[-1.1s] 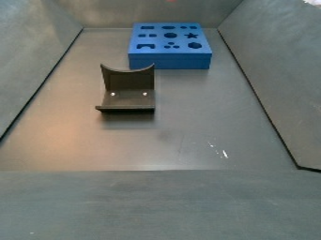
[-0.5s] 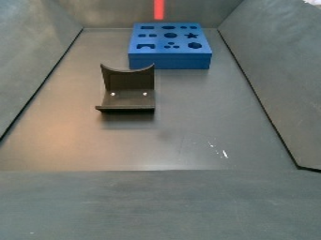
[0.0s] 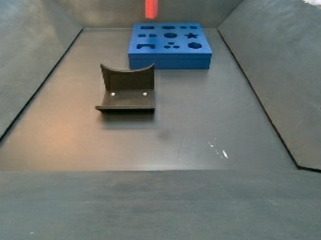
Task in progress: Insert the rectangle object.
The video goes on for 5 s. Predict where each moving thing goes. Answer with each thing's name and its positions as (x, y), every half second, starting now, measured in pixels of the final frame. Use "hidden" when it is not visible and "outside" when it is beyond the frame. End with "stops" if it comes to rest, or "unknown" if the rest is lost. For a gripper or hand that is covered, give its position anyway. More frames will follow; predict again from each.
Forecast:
red rectangular peg: (151, 9) (153, 10) (153, 14) (152, 14) (148, 14) (146, 14) (144, 14) (144, 13) (145, 12) (146, 13) (147, 14)

